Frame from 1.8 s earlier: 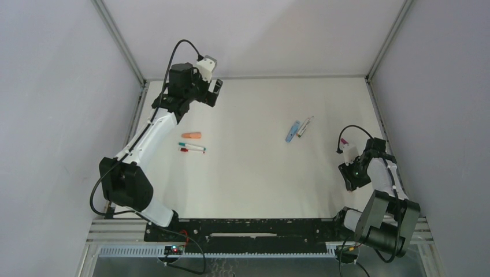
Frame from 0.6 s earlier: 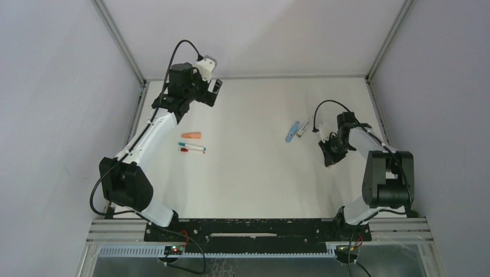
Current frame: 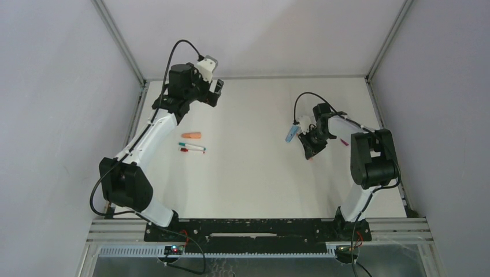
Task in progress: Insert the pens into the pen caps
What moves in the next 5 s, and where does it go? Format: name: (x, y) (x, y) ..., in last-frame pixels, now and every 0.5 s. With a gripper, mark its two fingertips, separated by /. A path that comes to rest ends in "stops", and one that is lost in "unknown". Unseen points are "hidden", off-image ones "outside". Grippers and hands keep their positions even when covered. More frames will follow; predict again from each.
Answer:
robot's left gripper: (201, 82)/(221, 93) (209, 88)/(228, 99) (221, 135)/(237, 147) (197, 149)/(217, 152) (200, 152)/(220, 155) stops
robot's right gripper: (307, 158)/(310, 155) (304, 140)/(310, 135) (299, 108)/(306, 108) (301, 116)/(304, 117) (302, 121)/(306, 122) (302, 125)/(306, 126) (302, 126)/(306, 127) (303, 126)/(306, 127) (304, 126)/(305, 126) (302, 127)/(303, 127) (301, 128)/(301, 128)

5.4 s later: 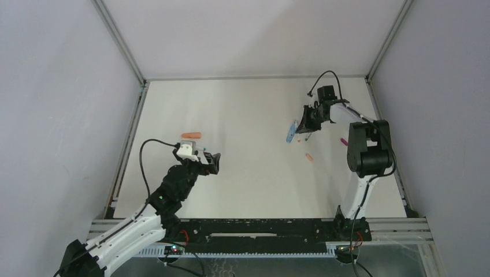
white pen with orange tip: (302, 133) (292, 142) (284, 149) (282, 154) (279, 158) (278, 155) (274, 149) (275, 152) (276, 168) (276, 180) (276, 184)
robot's left gripper: (199, 151)/(219, 153) (216, 144)/(230, 151) (248, 151)/(256, 163) (266, 147)/(271, 155) (273, 152)/(274, 153) (273, 150)/(273, 150) (267, 143)/(267, 143) (264, 144)/(267, 147) (244, 156)/(253, 168) (261, 171)/(267, 178) (271, 177)/(274, 181)
robot's right gripper: (298, 132)/(298, 132) (292, 128)/(292, 128) (284, 150)/(284, 150) (279, 157)/(279, 157) (278, 158)/(278, 157) (279, 160)/(278, 155) (277, 161)/(276, 151) (277, 157)/(277, 156) (281, 169)/(281, 168) (282, 180)/(282, 179) (281, 180)/(281, 179)

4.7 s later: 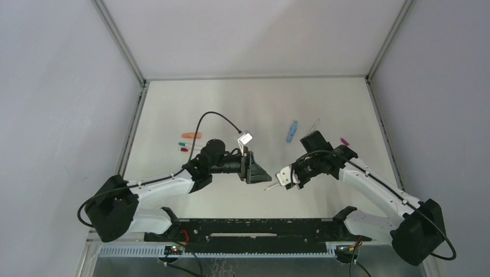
white pen with orange tip: (276, 184) (276, 184) (276, 184) (275, 183) (274, 181) (281, 168) (300, 148) (312, 142) (311, 145) (309, 146) (301, 152)
robot's left gripper: (266, 174)/(271, 179) (274, 181)/(277, 184) (275, 185)/(276, 187) (275, 186)/(275, 186) (275, 186)/(275, 186) (261, 167)/(263, 170) (237, 161)/(247, 168) (234, 163)/(244, 169) stops
robot's right gripper: (282, 181)/(282, 181) (281, 179)/(281, 178) (281, 179)/(280, 178) (282, 181)/(280, 178) (279, 183)/(278, 181) (283, 176)/(282, 174) (306, 149)/(307, 148) (314, 151)/(316, 149) (312, 151)/(313, 149) (312, 152)/(314, 151) (306, 156)/(307, 155)

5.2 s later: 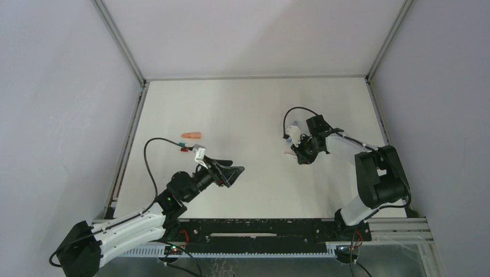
small orange pen cap: hidden (308, 161) (308, 161) (308, 161) hidden hidden hidden hidden (271, 174) stops
white pen with orange tip: (295, 157) (307, 137) (327, 130) (332, 129) (332, 129) (332, 129) (332, 129) (329, 130) (322, 131) (311, 132) (310, 132)
robot's left gripper: (232, 161)/(243, 167) (247, 165)/(259, 173) (291, 149)/(301, 157) (307, 155)/(313, 159) (310, 159)/(313, 161) (299, 168)/(299, 168) (276, 174)/(276, 175) (275, 160)/(276, 162) (262, 164)/(266, 169) (270, 176)/(270, 176) (269, 174)/(269, 174)
robot's right gripper: (299, 162)/(300, 160) (306, 143)/(308, 141) (329, 136)/(331, 135) (332, 135)/(334, 134) (332, 135)/(334, 134) (332, 135)/(334, 134) (331, 136)/(333, 135) (330, 137)/(332, 136) (317, 137)/(318, 135) (310, 139)/(311, 137) (311, 138)/(312, 136)

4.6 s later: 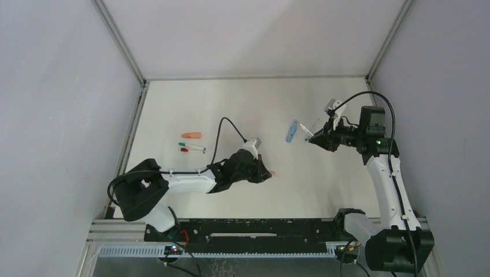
small orange pen cap: (271, 174) (271, 174) (273, 170) (273, 170) (273, 170) (273, 170) (273, 170) (271, 172) (265, 176) (247, 186) (247, 186)
robot's left gripper: (270, 175)/(270, 175) (269, 173)/(269, 173) (266, 163)/(266, 163) (247, 138)/(257, 141) (256, 153)/(268, 155) (271, 161)/(282, 162) (267, 167)/(276, 168) (271, 168)/(275, 169) (264, 173)/(266, 173) (247, 183)/(250, 185) (246, 185)/(249, 187)

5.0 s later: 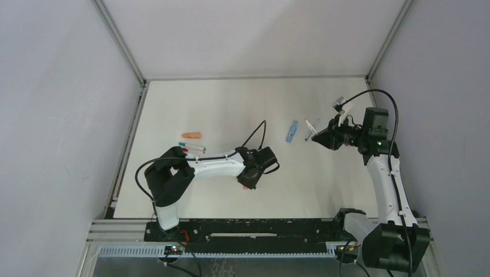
small orange pen cap: (247, 186) (247, 186) hidden hidden hidden (267, 135) (270, 134) (273, 135) (276, 136) (278, 138) (280, 139)
white pen with orange tip: (313, 129) (314, 129) (313, 130) (307, 134) (298, 141) (289, 147) (286, 148) (285, 147) (286, 147) stops
robot's left gripper: (246, 185)/(249, 187) (246, 186)/(249, 187) (248, 185)/(248, 185) (262, 157)/(262, 157) (258, 136)/(258, 136) (265, 132)/(265, 132) (267, 131)/(267, 131) (270, 131)/(270, 131) (272, 133)/(272, 133) (273, 134)/(273, 134) (276, 138)/(276, 138)
robot's right gripper: (313, 137)/(315, 136) (313, 137)/(315, 135) (313, 137)/(315, 135) (308, 144)/(309, 142) (294, 154)/(294, 151) (288, 154)/(288, 152) stops

